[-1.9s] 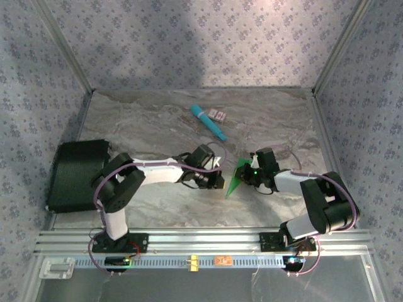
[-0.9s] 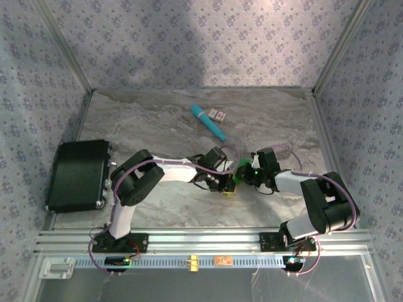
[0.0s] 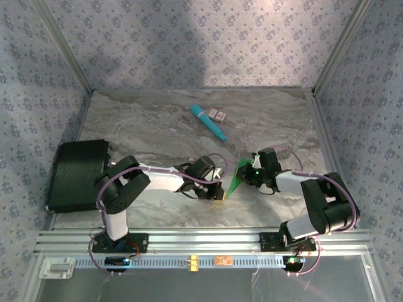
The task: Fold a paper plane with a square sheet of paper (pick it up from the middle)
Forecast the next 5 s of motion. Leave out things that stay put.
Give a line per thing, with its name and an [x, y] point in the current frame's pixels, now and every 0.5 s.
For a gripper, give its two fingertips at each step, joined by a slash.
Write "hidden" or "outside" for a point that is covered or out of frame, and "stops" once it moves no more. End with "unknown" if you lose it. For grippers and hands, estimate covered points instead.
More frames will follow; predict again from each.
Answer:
robot's left gripper: [223, 198]/[223, 198] [234, 180]/[235, 180] [235, 184]/[236, 184] [234, 186]/[234, 186] stops
robot's right gripper: [236, 175]/[238, 176] [237, 175]/[238, 176] [237, 175]/[238, 176] [243, 170]/[245, 172] [236, 172]/[238, 173] [234, 171]/[237, 171] [241, 171]/[243, 172] [248, 171]/[251, 173] [239, 171]/[242, 172] [243, 170]/[246, 171] [248, 168]/[250, 170]

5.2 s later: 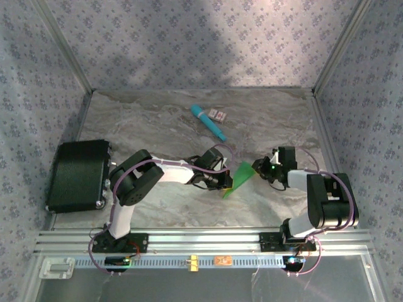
green folded paper plane: [241, 177] [241, 176] [241, 176] [241, 176] [241, 177] [240, 177] [238, 177] [233, 177] [226, 176] [222, 176] [222, 176]
robot's left gripper: [232, 188]/[232, 188] [232, 188]/[232, 188] [232, 188]/[232, 188] [232, 188]/[232, 188] [232, 188]/[232, 188] [232, 188]/[232, 188] [231, 188]/[231, 188] [219, 187]/[220, 187] [210, 183]/[214, 182] [205, 184]/[209, 183] [208, 184]/[213, 183]
robot's right gripper: [252, 166]/[254, 168] [257, 164]/[259, 166] [256, 157]/[258, 160] [242, 173]/[244, 174] [237, 174]/[238, 175] [246, 174]/[248, 176] [249, 167]/[252, 169] [235, 175]/[238, 177] [233, 177]/[237, 179] [231, 180]/[235, 181] [227, 181]/[231, 182]

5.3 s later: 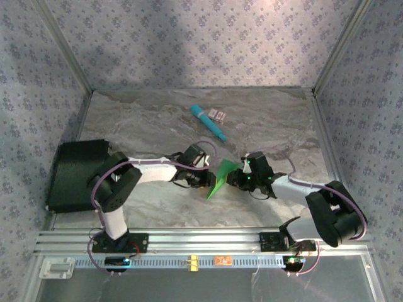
green folded paper plane: [222, 176] [222, 176] [221, 177] [218, 175] [209, 172] [201, 174] stops
robot's left gripper: [210, 185]/[215, 185] [212, 188]/[217, 188] [215, 188]/[219, 187] [218, 186]/[219, 186] [204, 175]/[204, 175] [196, 179]/[197, 179] [195, 181]/[196, 181] [195, 181]/[197, 182] [195, 182]/[197, 183] [195, 183]/[198, 183] [196, 182]/[202, 182]

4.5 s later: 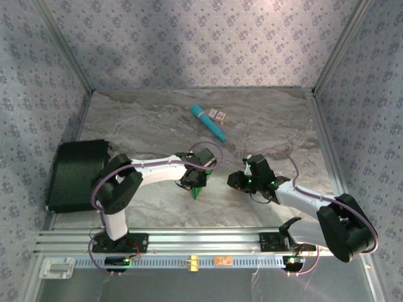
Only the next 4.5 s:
robot's left gripper: [195, 183]/[198, 183] [196, 182]/[202, 182] [196, 182]/[204, 181] [196, 181]/[205, 181] [197, 179]/[207, 178] [185, 168]/[197, 167] [154, 162]/[170, 158] [107, 152]/[130, 145] [112, 151]/[134, 148] [114, 148]/[136, 145]
robot's right gripper: [228, 181]/[232, 183] [229, 179]/[233, 181] [233, 178]/[238, 180] [234, 177]/[238, 179] [234, 178]/[239, 180] [237, 170]/[245, 172] [243, 152]/[257, 155] [274, 148]/[295, 149] [266, 147]/[285, 146] [268, 146]/[289, 146]

